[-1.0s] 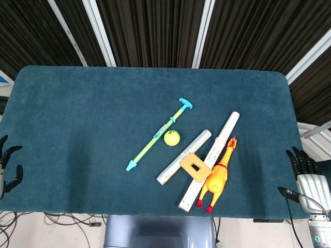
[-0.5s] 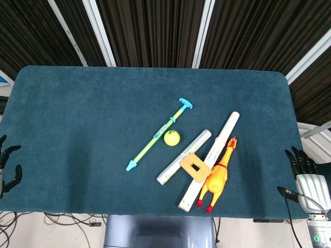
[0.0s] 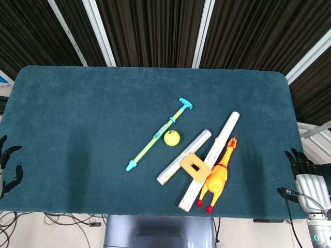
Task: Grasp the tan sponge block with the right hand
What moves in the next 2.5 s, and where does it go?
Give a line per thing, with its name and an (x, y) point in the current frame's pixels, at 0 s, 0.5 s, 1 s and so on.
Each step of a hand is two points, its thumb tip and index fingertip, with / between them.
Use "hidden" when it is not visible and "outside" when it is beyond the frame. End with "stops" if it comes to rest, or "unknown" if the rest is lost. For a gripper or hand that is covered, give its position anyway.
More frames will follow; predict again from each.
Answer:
right robot hand: (277, 189)/(285, 151) (264, 185)/(263, 147) (229, 181)/(219, 143) (203, 186)/(191, 150) (196, 184)/(185, 151) (192, 181)/(184, 156)

